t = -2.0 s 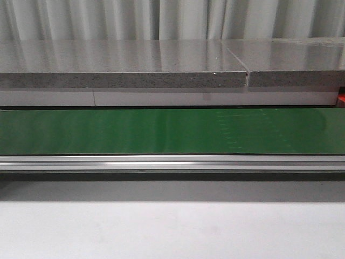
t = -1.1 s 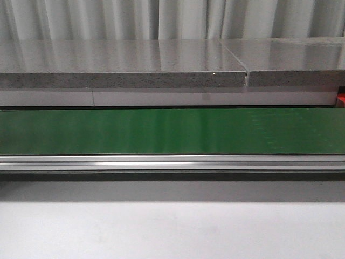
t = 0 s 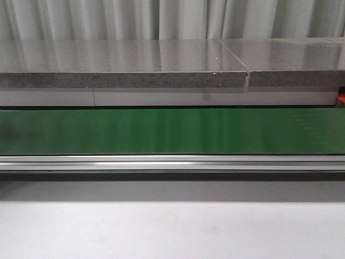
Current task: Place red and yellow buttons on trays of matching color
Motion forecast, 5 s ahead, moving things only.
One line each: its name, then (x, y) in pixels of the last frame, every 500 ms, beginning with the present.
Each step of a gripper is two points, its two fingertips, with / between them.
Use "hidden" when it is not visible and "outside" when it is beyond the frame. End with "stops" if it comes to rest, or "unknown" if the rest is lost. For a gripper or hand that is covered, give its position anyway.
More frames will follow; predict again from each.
red mushroom push button: hidden hidden hidden (21, 113) (33, 113) (54, 112) (75, 112) (97, 112) (119, 112) (142, 112) (164, 112)

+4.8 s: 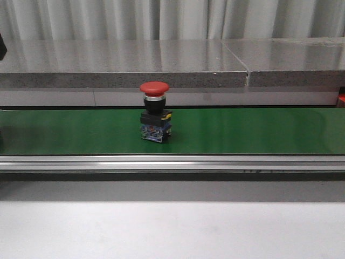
red mushroom push button: (156, 112) (177, 112) (199, 111) (220, 111) (242, 111) (264, 111) (287, 111) (305, 111) hidden hidden hidden
yellow mushroom push button: hidden (1, 109) (18, 109) (37, 108) (57, 108) (78, 108) (98, 108) (119, 107) (140, 107) (160, 107) (181, 107)
robot's right gripper: outside outside outside outside outside outside outside (298, 93)/(337, 98) (307, 96)/(326, 99) outside outside

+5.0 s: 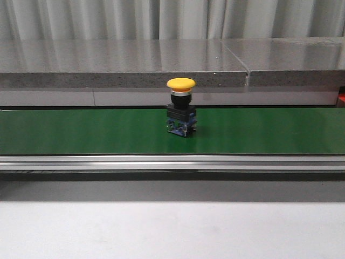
yellow mushroom push button: (182, 107) (202, 107) (223, 107) (242, 106) (264, 106) (285, 106) (307, 106) (329, 106) hidden hidden hidden
robot's right gripper: outside outside outside outside outside outside (340, 76)/outside (312, 98)/(342, 99) (323, 97)/(338, 99) outside outside

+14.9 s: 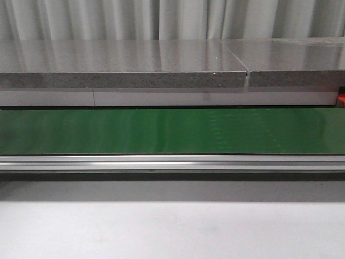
red mushroom push button: hidden hidden hidden (0, 110) (9, 108) (28, 108) (51, 108) (73, 107) (96, 107) (114, 107) (133, 107)

